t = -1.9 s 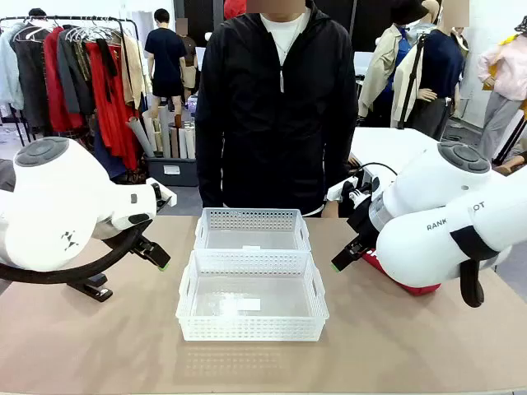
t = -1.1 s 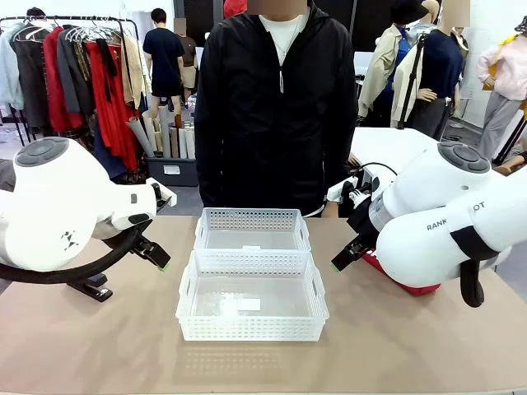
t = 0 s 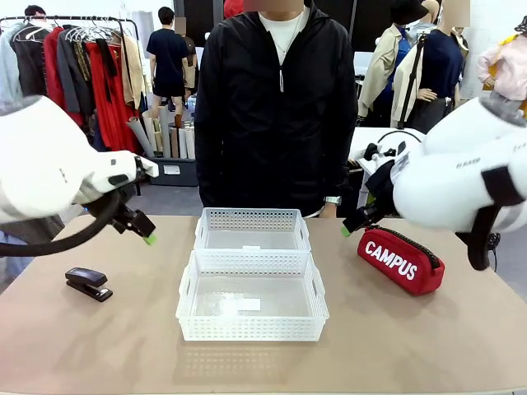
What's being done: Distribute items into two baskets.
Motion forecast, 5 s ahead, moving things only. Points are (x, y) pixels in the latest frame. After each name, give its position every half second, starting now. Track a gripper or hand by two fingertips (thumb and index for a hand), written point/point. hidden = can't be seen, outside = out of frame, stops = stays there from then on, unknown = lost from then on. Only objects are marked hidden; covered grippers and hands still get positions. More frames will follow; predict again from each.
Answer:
hand on the right: (319, 225)/(325, 235) (320, 225)/(326, 235) (320, 225)/(326, 235) (320, 225)/(326, 235) (316, 192)/(315, 204) (334, 191)/(355, 205) (339, 192)/(371, 208) (334, 190)/(366, 207) (336, 192)/(368, 209) (341, 195)/(373, 212) (343, 195)/(374, 212)
robot's left gripper: (153, 242)/(126, 231) (126, 204)/(103, 204) (85, 175)/(64, 186) (50, 159)/(30, 175) (44, 156)/(26, 172) (37, 156)/(19, 173) stops
robot's right gripper: (372, 222)/(344, 234) (389, 206)/(365, 208) (426, 191)/(406, 185) (462, 179)/(445, 166) (486, 183)/(471, 168) (500, 187)/(487, 170) (500, 189)/(487, 171) (501, 190)/(488, 172) (501, 190)/(488, 173) (497, 191)/(484, 174) (464, 207)/(445, 193)

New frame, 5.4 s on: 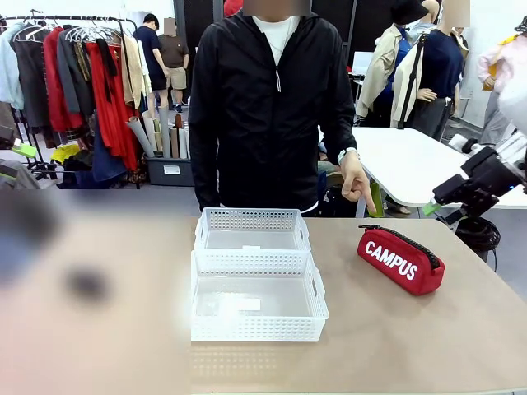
red CAMPUS pencil case: (401, 260) (401, 260) (401, 260) (401, 260) (401, 260) (401, 260) (400, 262) (400, 262) (400, 262) (399, 252) (411, 225)
hand on the right: (344, 194)/(375, 211) (343, 192)/(374, 210) (342, 192)/(372, 210) (341, 193)/(372, 210) (342, 193)/(372, 211) (342, 193)/(372, 211) (341, 193)/(371, 211) (329, 207)/(347, 220) (317, 220)/(324, 230) (308, 219)/(315, 229) (307, 220)/(314, 229)
robot's right gripper: (448, 222)/(426, 212) (434, 233)/(411, 226) (426, 247)/(401, 244) (424, 253)/(398, 253) (419, 255)/(394, 257) (413, 259)/(397, 260) (407, 264)/(403, 264) (406, 264)/(404, 264) (406, 264)/(404, 264) (405, 255)/(404, 256) (414, 230)/(413, 231)

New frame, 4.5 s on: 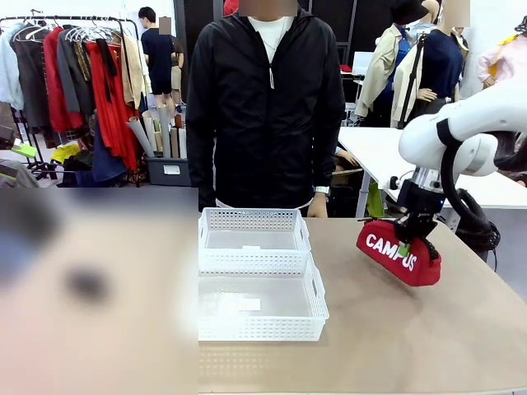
red CAMPUS pencil case: (399, 252) (411, 225) (427, 202) (436, 194) (437, 195) (437, 195) (437, 195) (437, 195) (437, 195) (433, 196) (411, 198)
hand on the left: outside outside outside outside outside (251, 197)/(242, 204) (273, 166)/(257, 181) (273, 179)/(248, 202) (269, 179)/(246, 202) (267, 182)/(244, 205) (267, 183)/(243, 206)
hand on the right: (308, 219)/(315, 229) (307, 220)/(314, 229) (314, 221)/(321, 231) (320, 224)/(326, 233) (315, 224)/(322, 233) (309, 223)/(316, 233) (310, 223)/(317, 233) (307, 222)/(314, 232) stops
robot's right gripper: (405, 255)/(404, 256) (414, 230)/(413, 231) (434, 199)/(433, 200) (446, 197)/(446, 197) (445, 197)/(445, 198) (445, 197)/(445, 198) (445, 197)/(445, 198) (445, 197)/(445, 198) (445, 197)/(445, 198) (443, 198)/(443, 199) (419, 200)/(418, 200)

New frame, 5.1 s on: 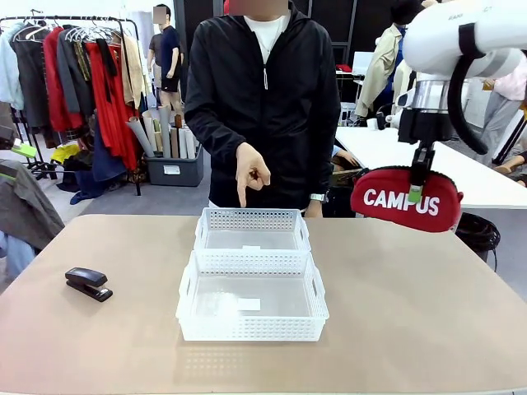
red CAMPUS pencil case: (406, 198) (387, 204) (369, 207) (353, 209) (363, 207) (390, 203) (416, 198) (427, 197) stops
hand on the left: (268, 184)/(243, 207) (268, 184)/(245, 207) (268, 186)/(246, 208) (266, 180)/(252, 193) (268, 161)/(259, 162) (274, 136)/(264, 126) (279, 111)/(270, 91) (283, 103)/(274, 79) (287, 109)/(278, 84) (275, 188)/(257, 200) (268, 220)/(246, 249)
robot's right gripper: (415, 201)/(414, 202) (397, 206)/(397, 207) (377, 208)/(377, 208) (363, 212)/(362, 213) (349, 215)/(349, 216) (398, 193)/(398, 193) (442, 195)/(442, 196) (435, 200)/(436, 201) stops

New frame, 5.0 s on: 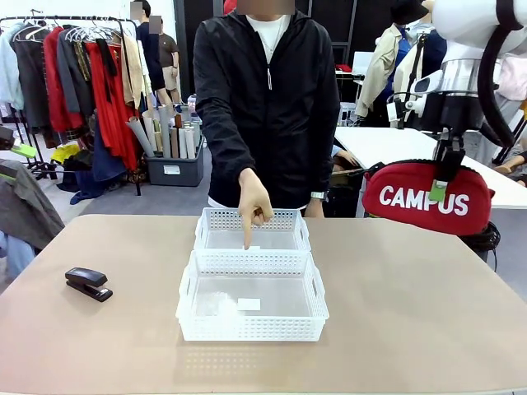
red CAMPUS pencil case: (427, 197) (442, 223) (439, 240) (409, 250) (366, 262) (336, 272) (311, 272) (291, 269) (271, 267) (258, 272) (256, 282)
hand on the right: (306, 224)/(312, 234) (304, 224)/(310, 234) (305, 225)/(310, 235) (310, 226)/(315, 236) (319, 228)/(325, 237) outside outside outside (314, 227)/(320, 236) outside outside
robot's right gripper: (436, 201)/(436, 201) (455, 220)/(455, 220) (455, 248)/(456, 249) (420, 252)/(422, 254) (378, 265)/(379, 267) (346, 275)/(347, 276) (320, 277)/(320, 278) (302, 273)/(303, 275) (282, 269)/(282, 271) (267, 271)/(267, 273) (267, 286)/(267, 287)

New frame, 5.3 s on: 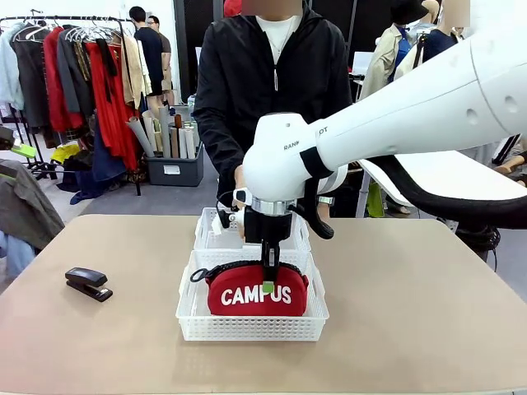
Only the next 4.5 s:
hand on the left: (263, 214)/(243, 239) (245, 199)/(234, 211) outside outside outside outside outside outside outside outside
robot's right gripper: (267, 293)/(267, 294) (269, 298)/(269, 300) (269, 288)/(268, 301) (267, 256)/(264, 278) (270, 248)/(264, 270) (270, 250)/(264, 272) (270, 250)/(264, 272) (270, 249)/(264, 272) (282, 214)/(272, 230) (319, 190)/(307, 202)

